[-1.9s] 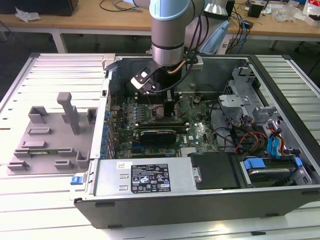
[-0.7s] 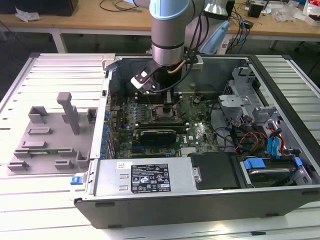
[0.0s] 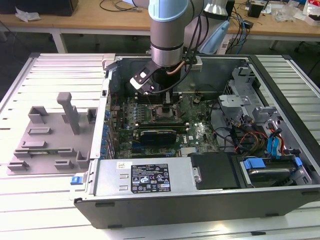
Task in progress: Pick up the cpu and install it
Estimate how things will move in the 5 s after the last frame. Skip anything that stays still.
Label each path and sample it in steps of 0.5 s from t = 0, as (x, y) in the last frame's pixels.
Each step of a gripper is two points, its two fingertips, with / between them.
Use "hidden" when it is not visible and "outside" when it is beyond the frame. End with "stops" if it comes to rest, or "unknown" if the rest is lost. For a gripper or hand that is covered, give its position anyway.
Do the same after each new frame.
gripper: (166, 111)/(166, 111) (165, 112)/(165, 111) (165, 112)/(165, 111) (165, 112)/(165, 112) (165, 111)/(165, 111) (166, 109)/(166, 109) (166, 106)/(166, 106) stops

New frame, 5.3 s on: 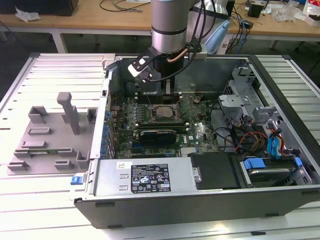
gripper: (167, 104)/(167, 104) (167, 103)/(167, 103) (167, 102)/(167, 102) (167, 101)/(167, 101) (167, 97)/(167, 97) (168, 95)/(168, 95) (168, 95)/(168, 95) (170, 95)/(170, 95) (171, 95)/(171, 95) stops

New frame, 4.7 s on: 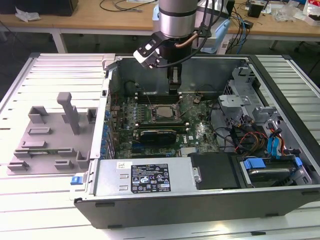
gripper: (172, 95)/(172, 95) (174, 95)/(174, 95) (177, 95)/(177, 95) (182, 95)/(182, 95) (186, 95)/(186, 94) (190, 94)/(190, 94) (195, 94)/(195, 94) (199, 94)/(199, 94) (199, 97)/(199, 96) (199, 100)/(199, 100) (198, 103)/(198, 103)

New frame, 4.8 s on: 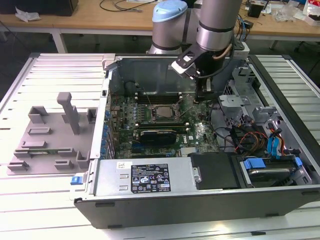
thin metal socket locking lever: (186, 112) (186, 112) (186, 112) (185, 112) (184, 111) (182, 111) (179, 110) (177, 110) (175, 109) (174, 109) (172, 110)
gripper: (198, 102)/(198, 101) (198, 104)/(198, 104) (197, 104)/(197, 104) (194, 103)/(194, 103) (192, 103)/(192, 103) (189, 103)/(189, 103) (184, 103)/(184, 102) (179, 102)/(179, 102) (176, 102)/(176, 102) (173, 102)/(173, 102) (167, 104)/(167, 104)

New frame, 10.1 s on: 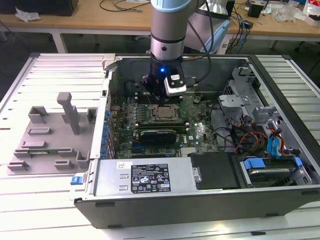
thin metal socket locking lever: (170, 112) (170, 112) (170, 112) (169, 112) (168, 113) (166, 115) (166, 116) stops
gripper: (162, 106)/(162, 106) (162, 106)/(162, 106) (162, 106)/(161, 106) (161, 109)/(161, 109) (160, 111)/(160, 111) (157, 112)/(156, 112) stops

